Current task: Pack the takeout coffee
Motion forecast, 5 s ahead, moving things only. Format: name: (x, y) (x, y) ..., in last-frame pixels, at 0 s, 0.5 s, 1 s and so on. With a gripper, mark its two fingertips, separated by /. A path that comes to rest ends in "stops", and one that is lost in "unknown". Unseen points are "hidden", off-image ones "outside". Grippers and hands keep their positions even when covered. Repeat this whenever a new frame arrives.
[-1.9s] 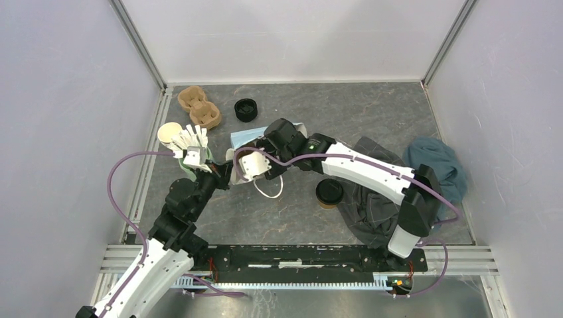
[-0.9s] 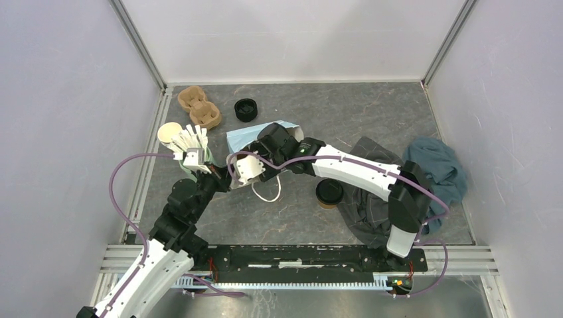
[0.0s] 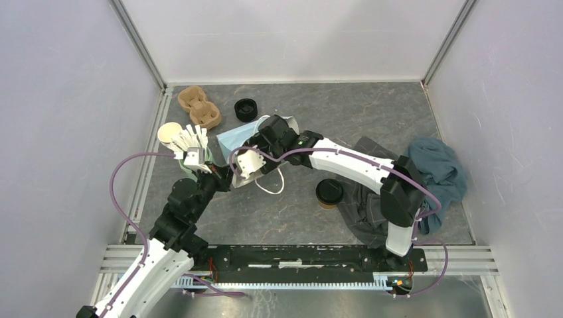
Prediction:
robot's right gripper: (271, 152)/(262, 134) (271, 163)/(264, 145) (272, 153)/(264, 135) (271, 147)/(263, 129) (272, 167)/(263, 149) (274, 155)/(267, 136) (270, 151)/(262, 133) (271, 149)/(262, 131) (272, 148)/(263, 131) (272, 152)/(267, 133) (276, 165)/(273, 146)

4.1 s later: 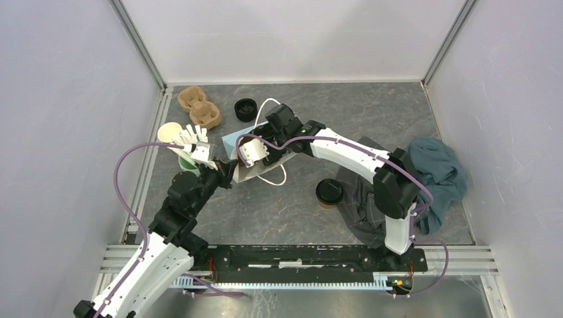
light blue paper bag: (260, 150) (265, 154) (269, 157) stops
robot's left gripper: (237, 159)/(237, 159) (237, 157)/(237, 157) (238, 159)/(238, 159) (238, 163)/(238, 163) (238, 165)/(238, 165) (239, 163)/(239, 163) (240, 172)/(240, 172) stops
robot's right gripper: (271, 149)/(263, 131) (273, 156)/(269, 137) (276, 164)/(274, 144) (281, 163)/(279, 145) (280, 159)/(281, 141) (286, 157)/(286, 140) (284, 164)/(285, 144) (281, 175)/(280, 155) (278, 166)/(278, 147) (292, 160)/(291, 141) (288, 159)/(283, 141)

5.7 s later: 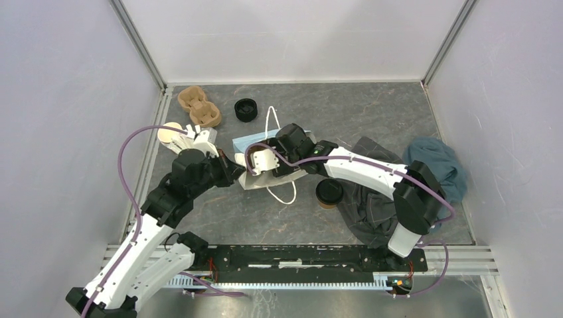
light blue paper bag: (273, 159) (276, 165) (274, 171) (271, 169) (269, 168) (271, 168) (275, 170) (273, 166) (273, 159) stops
brown pulp cup carrier: hidden (271, 170) (267, 182) (266, 180) (266, 179) (268, 178) (269, 177) hidden hidden hidden hidden
robot's left gripper: (245, 168)/(245, 168) (246, 169)/(246, 169) (241, 176)/(241, 176) (236, 166)/(236, 166) (234, 164)/(234, 164) (235, 165)/(235, 165) (235, 166)/(235, 166) (237, 162)/(237, 162) (233, 160)/(242, 158) (229, 130)/(247, 125) (239, 134)/(253, 132)
robot's right gripper: (288, 159)/(284, 140) (289, 171)/(286, 151) (286, 183)/(285, 163) (283, 184)/(282, 165) (282, 183)/(282, 164) (281, 186)/(283, 161) (274, 174)/(283, 148) (261, 139)/(279, 113) (328, 101)/(359, 90) (308, 169)/(328, 160) (306, 159)/(324, 154)

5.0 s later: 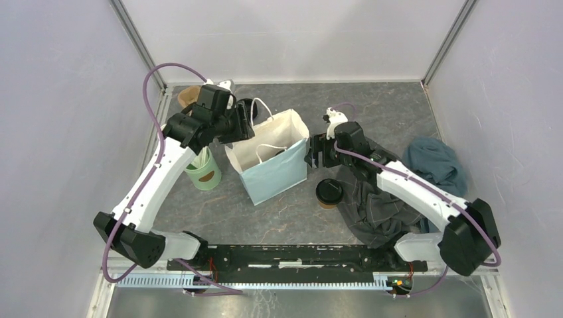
light blue paper bag: (270, 158) (273, 154) (275, 153) (275, 153) (275, 153) (275, 153) (277, 153) (283, 153) (283, 156) stops
brown coffee cup with black lid: (281, 161) (276, 153) (274, 150) (274, 150) (274, 150) (274, 150) (274, 150) (273, 151) (271, 157) stops
robot's left gripper: (240, 136)/(253, 134) (253, 147)/(263, 144) (248, 155)/(263, 150) (223, 137)/(244, 131) (207, 109)/(227, 100) (218, 129)/(228, 125) (247, 156)/(254, 154) (266, 167)/(273, 164) (248, 172)/(267, 167) (210, 133)/(235, 122) (223, 125)/(246, 116)
robot's right gripper: (306, 158)/(324, 154) (296, 139)/(314, 135) (290, 131)/(309, 126) (304, 146)/(324, 138) (303, 146)/(322, 137) (298, 144)/(318, 138) (294, 148)/(314, 144) (283, 137)/(302, 135) (287, 120)/(307, 114) (334, 155)/(357, 148) (319, 182)/(343, 178)

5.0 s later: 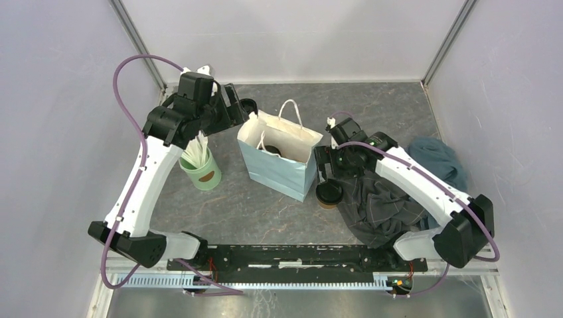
brown coffee cup with black lid: (329, 193) (329, 193) (328, 194) (328, 195) (328, 195) (328, 195) (328, 195) (332, 190) (345, 152) (346, 120) (332, 112)
robot's left gripper: (224, 125)/(247, 116) (219, 128)/(242, 122) (217, 129)/(241, 124) (219, 130)/(242, 125) (218, 130)/(242, 125) (218, 130)/(241, 125) (218, 131)/(241, 125) (218, 131)/(241, 125) (224, 125)/(243, 119) (239, 125)/(251, 122) (249, 129)/(259, 129)
robot's right gripper: (319, 181)/(343, 177) (316, 186)/(340, 185) (317, 190)/(341, 188) (317, 188)/(342, 187) (318, 189)/(341, 187) (317, 191)/(339, 188) (317, 192)/(339, 189) (321, 191)/(340, 188) (345, 160)/(367, 153) (348, 128)/(372, 115) (333, 125)/(353, 108)

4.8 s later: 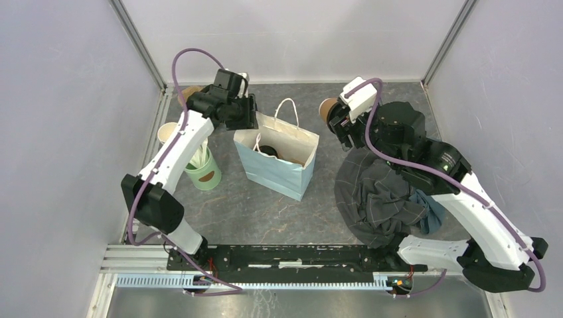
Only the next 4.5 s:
light blue paper bag: (276, 156) (276, 154) (272, 147) (270, 143) (269, 144) (268, 147) (268, 148) stops
brown coffee cup with black lid: (335, 112) (331, 110) (317, 115) (292, 136) hidden hidden hidden hidden hidden hidden
brown coffee cup with black lid: (267, 156) (267, 154) (263, 147) (261, 141) hidden hidden hidden hidden hidden hidden
robot's left gripper: (245, 128)/(257, 127) (252, 126)/(252, 126) (246, 119)/(246, 119) (245, 119)/(245, 119) (242, 123)/(242, 123) (240, 123)/(240, 123) (237, 125)/(237, 125) (235, 129)/(235, 129) (235, 133)/(235, 133) (238, 139)/(238, 139)
robot's right gripper: (335, 124)/(356, 108) (332, 122)/(353, 105) (320, 125)/(338, 104) (302, 150)/(309, 123) (272, 155)/(278, 129) (272, 157)/(277, 133) (269, 160)/(272, 137) (270, 159)/(272, 137) (278, 154)/(276, 133) (280, 161)/(274, 141)

